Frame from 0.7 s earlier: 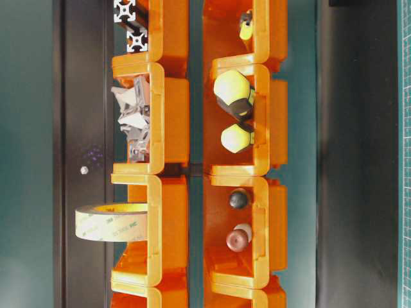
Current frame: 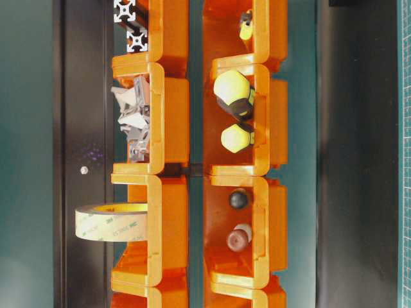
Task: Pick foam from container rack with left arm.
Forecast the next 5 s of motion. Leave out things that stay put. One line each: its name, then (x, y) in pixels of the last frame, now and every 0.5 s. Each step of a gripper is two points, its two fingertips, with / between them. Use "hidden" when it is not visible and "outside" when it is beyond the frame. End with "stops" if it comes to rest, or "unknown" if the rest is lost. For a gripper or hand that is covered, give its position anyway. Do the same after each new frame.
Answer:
roll of foam tape: (119, 222) (119, 222) (119, 222) (119, 222) (79, 222) (39, 221) (17, 218) (105, 211) (254, 234) (266, 235) (292, 227)
black gripper: outside outside outside (73, 200)/(117, 235) outside outside outside (109, 237)/(143, 278) (256, 269)/(282, 297) (265, 265)/(291, 295) (283, 239)/(314, 280)

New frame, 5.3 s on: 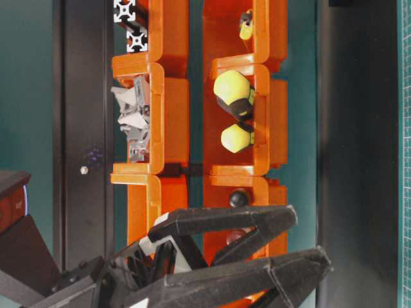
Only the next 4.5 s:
black gripper: (295, 215)/(329, 261) (230, 242)/(234, 302) outside outside outside outside outside outside outside outside

